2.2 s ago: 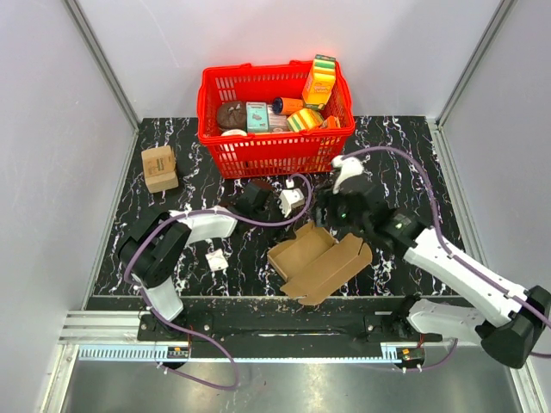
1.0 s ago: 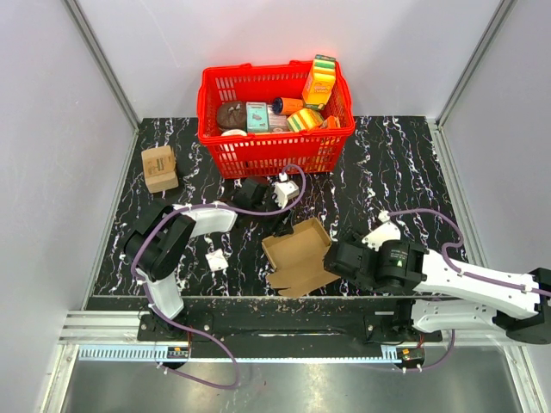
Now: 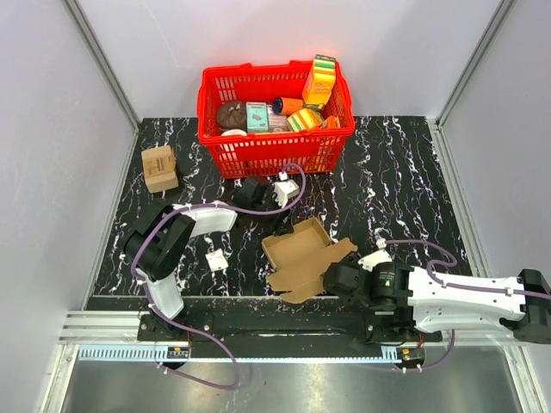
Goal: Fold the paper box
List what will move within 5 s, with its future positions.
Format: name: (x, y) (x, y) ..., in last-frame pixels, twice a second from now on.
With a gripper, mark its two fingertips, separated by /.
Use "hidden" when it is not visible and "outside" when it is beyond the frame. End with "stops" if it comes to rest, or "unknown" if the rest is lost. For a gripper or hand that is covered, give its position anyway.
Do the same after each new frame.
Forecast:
brown cardboard box with hinged lid: (307, 259) (308, 256) (313, 249) (323, 238) (309, 240) stops
robot's left gripper: (286, 222)/(293, 230) (288, 222)/(295, 231) (294, 217)/(301, 229) (277, 182)/(292, 193) (247, 198)/(262, 206) (215, 235)/(242, 231) (206, 263)/(230, 251) (205, 274)/(226, 264) (212, 266)/(224, 259) (216, 260)/(218, 259) (213, 259)/(213, 259)
robot's right gripper: (323, 276)/(332, 286) (327, 272)/(327, 272) (333, 265)/(333, 265) (345, 241)/(345, 241) (324, 230)/(324, 230) (322, 215)/(322, 215) (320, 219)/(320, 219) stops

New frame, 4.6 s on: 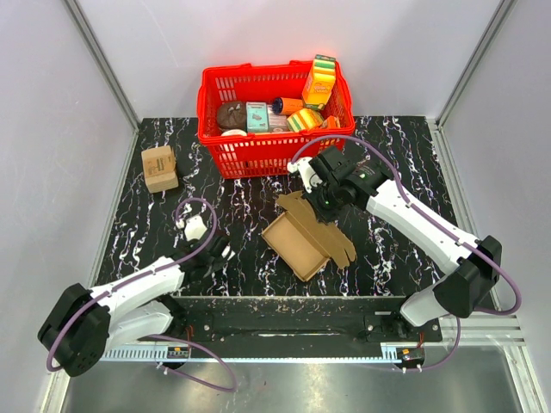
brown cardboard box with hinged lid: (307, 236) (307, 236) (307, 236) (307, 236) (306, 235) (306, 235) (306, 235) (306, 236) (308, 240) (309, 245) (309, 250)
small white packet: (224, 254) (223, 253) hidden (225, 254) (225, 254) (225, 253) (225, 253) (229, 254) (234, 257) hidden (290, 262)
robot's left gripper: (216, 259)/(216, 259) (213, 256)/(213, 256) (202, 262)/(229, 253) (212, 256)/(239, 246) (206, 259)/(232, 247) (210, 253)/(229, 244) (214, 249)/(227, 243) (215, 250)/(228, 246) (244, 246)/(257, 247) (272, 233)/(290, 237) (265, 229)/(287, 234)

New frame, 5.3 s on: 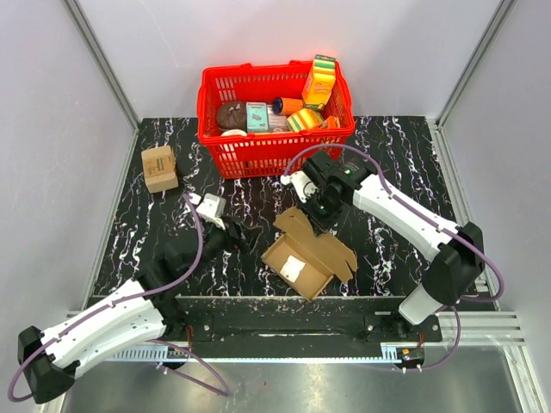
brown cardboard box with hinged lid: (309, 253) (309, 255) (309, 256) (309, 256) (309, 257) (309, 256) (306, 246) (295, 228) (294, 226) stops
small white packet: (292, 268) (293, 273) (294, 275) (294, 275) (293, 276) (294, 277) (295, 270) (295, 254) (299, 251) (295, 252) (294, 252)
robot's left gripper: (240, 218)/(262, 227) (256, 221)/(273, 242) (268, 206)/(278, 227) (276, 219)/(281, 232) (282, 224)/(283, 228) (283, 227)/(283, 227) (275, 220)/(275, 220) (263, 211)/(263, 211) (261, 211)/(261, 211) (259, 208)/(259, 208) (260, 206)/(260, 206)
robot's right gripper: (317, 234)/(317, 234) (314, 234)/(314, 234) (314, 236)/(314, 236) (314, 236)/(314, 236) (314, 236)/(314, 236) (314, 237)/(314, 237) (315, 208)/(328, 198) (344, 209)/(366, 205) (330, 214)/(347, 209) (327, 214)/(341, 208) (325, 215)/(331, 212)

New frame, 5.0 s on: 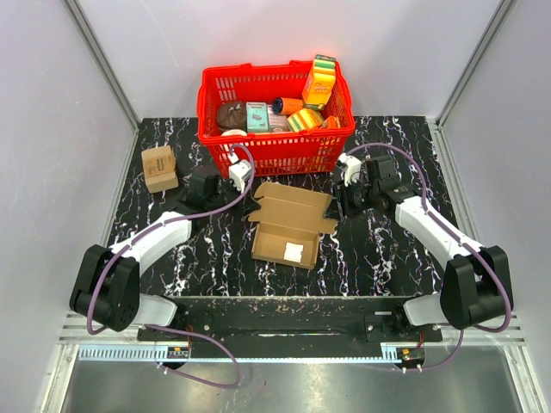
brown cardboard box with hinged lid: (290, 225) (289, 225) (290, 225) (293, 224) (293, 229) (293, 234) (292, 238) (290, 236) (287, 234) (284, 234) (288, 238)
robot's left gripper: (260, 206)/(260, 206) (259, 205)/(259, 205) (259, 205)/(259, 205) (259, 208)/(259, 208) (260, 207)/(260, 207) (259, 220)/(259, 220) (256, 226)/(256, 226) (257, 232)/(257, 232) (255, 220)/(255, 220) (252, 222)/(252, 222) (256, 227)/(256, 227)
robot's right gripper: (325, 215)/(331, 212) (328, 220)/(332, 218) (329, 223)/(330, 222) (329, 219)/(329, 219) (328, 218)/(328, 218) (324, 221)/(324, 221) (320, 230)/(320, 230) (323, 234)/(323, 234) (319, 224)/(319, 224) stops

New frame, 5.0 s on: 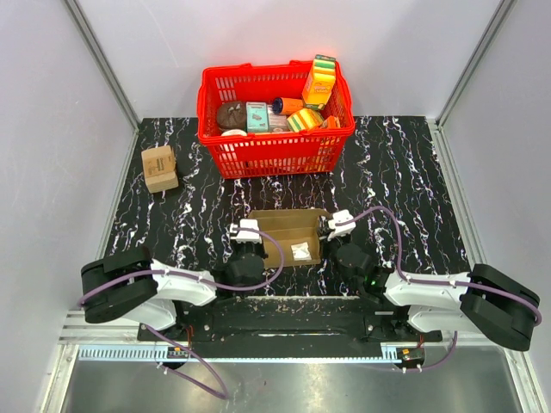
brown cardboard box with hinged lid: (288, 237) (287, 243) (288, 246) (290, 248) (292, 250) (293, 252) (293, 253) (293, 255) stops
robot's left gripper: (256, 227)/(256, 227) (257, 231)/(257, 231) (258, 237)/(258, 237) (260, 239)/(260, 239) (264, 247)/(264, 247) (262, 253)/(268, 254) (256, 254)/(275, 255) (253, 254)/(282, 260) (263, 260)/(290, 274) (257, 240)/(281, 258) (264, 227)/(290, 239)
robot's right gripper: (318, 228)/(318, 228) (317, 231)/(317, 231) (318, 240)/(318, 240) (319, 243)/(319, 243) (322, 244)/(322, 244) stops

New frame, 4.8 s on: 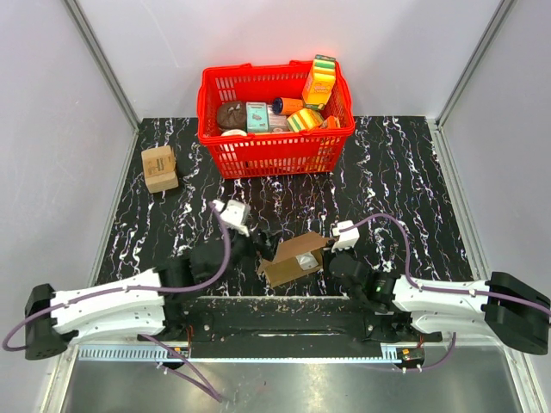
robot's left gripper: (254, 220)/(281, 231) (276, 232)/(300, 246) (281, 235)/(303, 250) (283, 238)/(305, 255) (285, 247)/(305, 263) (288, 247)/(308, 263) (280, 242)/(301, 258) (261, 254)/(285, 262) (258, 270)/(283, 271) (266, 268)/(289, 267) (266, 269)/(289, 267)
robot's right gripper: (322, 247)/(322, 247) (321, 249)/(325, 248) (323, 253)/(330, 252) (343, 246)/(349, 246) (338, 245)/(346, 244) (331, 247)/(340, 245) (326, 250)/(341, 247) (315, 238)/(332, 233) (306, 243)/(323, 236) stops

